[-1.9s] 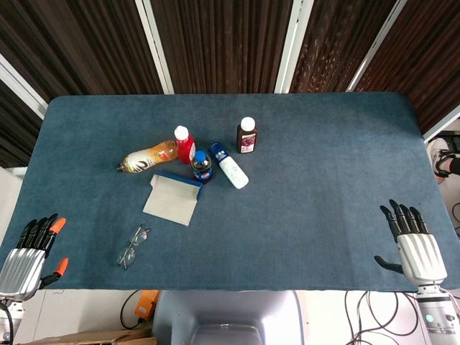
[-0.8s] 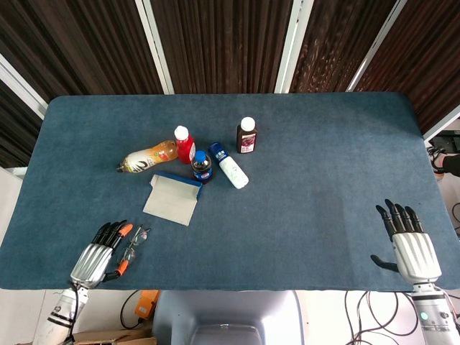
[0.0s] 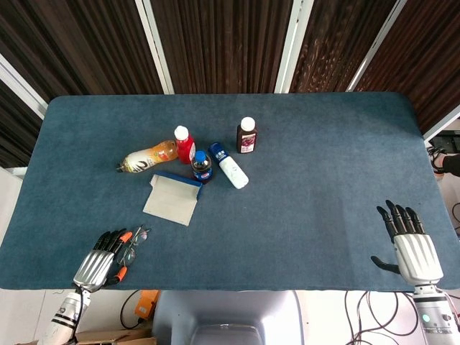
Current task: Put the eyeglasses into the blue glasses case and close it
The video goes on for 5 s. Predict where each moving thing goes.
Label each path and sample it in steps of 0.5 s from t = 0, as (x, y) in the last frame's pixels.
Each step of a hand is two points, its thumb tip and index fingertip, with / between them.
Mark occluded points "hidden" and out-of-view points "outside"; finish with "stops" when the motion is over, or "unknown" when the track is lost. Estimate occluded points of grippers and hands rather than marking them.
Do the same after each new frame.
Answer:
thin-framed eyeglasses: (134, 247) (133, 244) (132, 242) (132, 242) (132, 242) (128, 245) (126, 247) (126, 246) (129, 232) (155, 211) (167, 196)
left robot hand: (126, 267)/(132, 233) (116, 256)/(118, 222) (118, 246)/(119, 213) (129, 247)/(132, 221) (136, 252)/(139, 230) (133, 254)/(136, 236) (129, 249)/(129, 241) (127, 245)/(128, 242) (129, 232)/(130, 230) (155, 210)/(157, 207) (169, 193)/(170, 191)

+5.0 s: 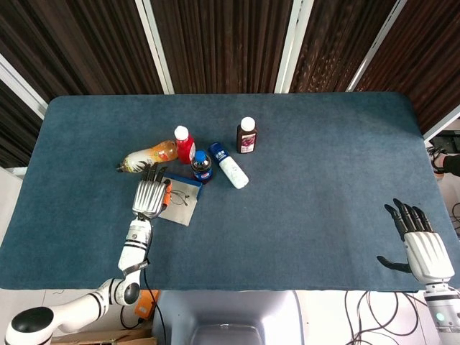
thin-framed eyeglasses: (167, 196) (171, 192) (173, 189) stops
left robot hand: (169, 193)/(170, 191) (171, 189)/(172, 187) (172, 187)/(173, 185) (173, 188)/(173, 183) (169, 190)/(170, 176) (156, 217)/(160, 201) (160, 224)/(164, 204) (163, 221)/(165, 203) (163, 219)/(166, 202) (164, 217)/(166, 202) (163, 213)/(165, 199)

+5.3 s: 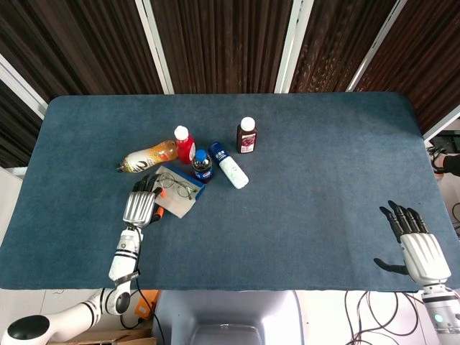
thin-framed eyeglasses: (177, 185) (175, 188) (167, 198) (161, 206) (163, 207) hidden hidden hidden hidden hidden hidden
blue glasses case: (175, 190) (174, 192) (167, 197) (162, 204) (164, 206) (164, 204) stops
left robot hand: (162, 207)/(165, 196) (161, 206)/(164, 200) (154, 208)/(156, 204) (149, 207)/(151, 204) (155, 202)/(157, 199) (157, 199)/(160, 195) (159, 195)/(162, 190) (160, 193)/(163, 188) (160, 193)/(164, 188) (162, 194)/(164, 178) (164, 196)/(163, 163)

